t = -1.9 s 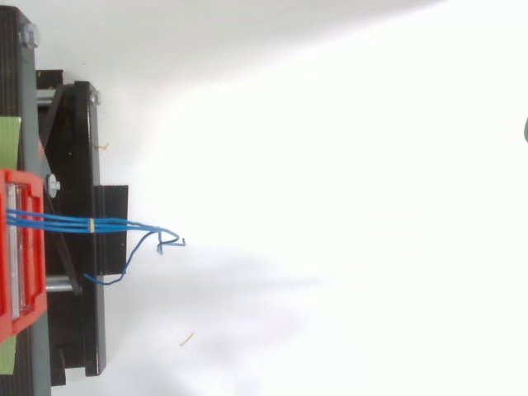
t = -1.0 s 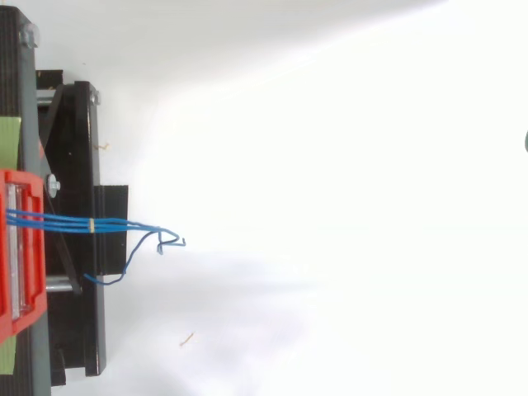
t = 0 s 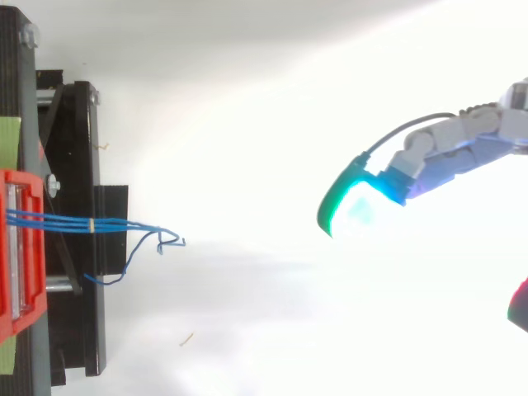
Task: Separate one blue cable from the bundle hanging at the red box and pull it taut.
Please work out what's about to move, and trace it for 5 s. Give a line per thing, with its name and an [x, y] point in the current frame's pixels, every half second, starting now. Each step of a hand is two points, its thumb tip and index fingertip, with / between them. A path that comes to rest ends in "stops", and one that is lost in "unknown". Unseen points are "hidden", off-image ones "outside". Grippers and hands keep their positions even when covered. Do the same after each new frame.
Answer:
five-fingered robot hand: [508, 314]/[348, 243] [402, 271]/[282, 205] [301, 256]/[208, 192] [275, 252]/[186, 183] [224, 252]/[151, 204] [227, 248]/[153, 204] [228, 245]/[152, 201] [233, 252]/[157, 209] [237, 254]/[158, 213] [206, 255]/[135, 223] [204, 269]/[127, 240]

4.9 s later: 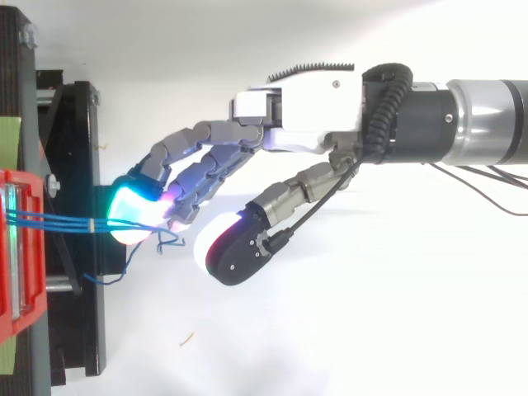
blue cable: [97, 221] [97, 226] [95, 230] [96, 231] [100, 229] [105, 218] [109, 225] [113, 236] [116, 240] [120, 241] [124, 239]
blue cable: [94, 225] [94, 229] [93, 234] [95, 236] [98, 233] [104, 222] [108, 230] [111, 241] [114, 244] [118, 245] [122, 243]
blue cable: [102, 232] [102, 236] [100, 241] [100, 243] [104, 240] [110, 228] [114, 236] [117, 247] [119, 251] [122, 251] [126, 249]
five-fingered robot hand: [205, 267]/[130, 238] [201, 276]/[116, 247] [189, 281]/[109, 258] [182, 281]/[113, 263] [180, 273]/[124, 260] [180, 255]/[134, 244] [182, 268]/[144, 255] [183, 282]/[152, 269] [181, 284]/[158, 274] [192, 294]/[167, 276] [195, 291]/[176, 274]

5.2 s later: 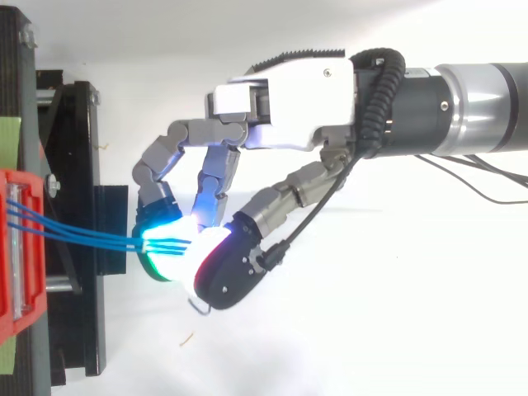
blue cable: [125, 238] [127, 238] [129, 238] [129, 238] [130, 244] [130, 246] [131, 244] [132, 242] [132, 246] [132, 250] [133, 251]
blue cable: [124, 243] [126, 242] [127, 242] [127, 243] [129, 249] [129, 251] [130, 248] [130, 245] [130, 250] [130, 254] [131, 256]
blue cable: [127, 249] [128, 248] [129, 247] [129, 249] [130, 255] [130, 255] [131, 253] [132, 251] [132, 255] [132, 258] [132, 260]
five-fingered robot hand: [192, 285]/[179, 273] [196, 292]/[184, 271] [209, 304]/[186, 270] [189, 276]/[186, 272] [186, 285]/[185, 274] [201, 302]/[185, 275] [193, 290]/[187, 273] [184, 279]/[190, 271] [199, 292]/[192, 271] [213, 305]/[195, 271] [207, 298]/[197, 271]

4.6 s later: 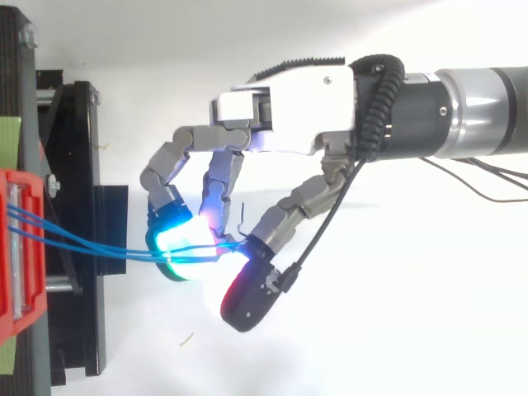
blue cable: [132, 259] [132, 260] [132, 261] [132, 265] [132, 263] [132, 264] [132, 270] [132, 271] [131, 273] [129, 275] [123, 276]
five-fingered robot hand: [216, 308]/[196, 271] [205, 295]/[198, 270] [193, 282]/[200, 269] [196, 285]/[201, 270] [198, 286]/[200, 270] [202, 287]/[199, 270] [211, 297]/[199, 271] [214, 301]/[200, 270] [214, 297]/[201, 270] [212, 293]/[201, 270] [206, 283]/[197, 268]

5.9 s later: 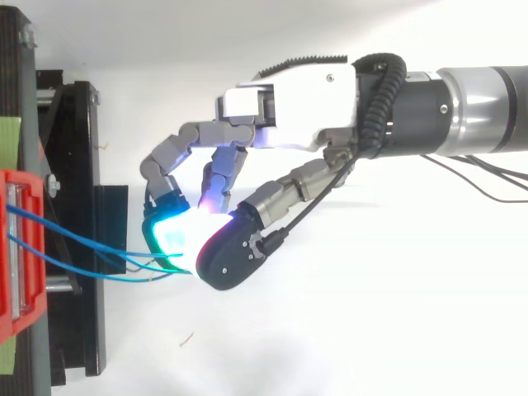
blue cable: [132, 254] [132, 256] [132, 257] [132, 258] [135, 257] [135, 257] [134, 262] [134, 267] [134, 269] [135, 269] [139, 264]
blue cable: [127, 260] [126, 266] [124, 273] [124, 275] [127, 271] [127, 270] [125, 270] [125, 273] [125, 275] [125, 276] [124, 269]
five-fingered robot hand: [194, 266]/[190, 263] [193, 283]/[191, 274] [192, 299]/[191, 285] [191, 290]/[193, 288] [189, 290]/[196, 284] [205, 301]/[202, 282] [187, 279]/[190, 278] [188, 285]/[192, 281] [192, 285]/[194, 282] [195, 281]/[196, 282] [199, 273]/[201, 275]

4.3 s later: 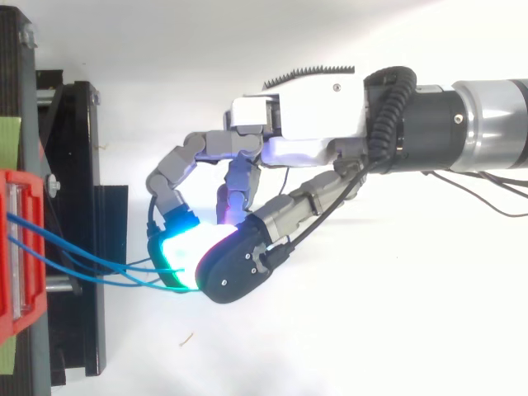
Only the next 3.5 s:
blue cable: [135, 269] [135, 270] [144, 256] [151, 248] [153, 260] stops
blue cable: [125, 276] [125, 276] [123, 259] [118, 246] [110, 249] stops
blue cable: [106, 282] [106, 283] [100, 283] [95, 284] [94, 289] stops
five-fingered robot hand: [195, 281]/[196, 282] [196, 280]/[196, 283] [205, 262]/[209, 263] [214, 252]/[220, 249] [219, 266]/[226, 257] stops

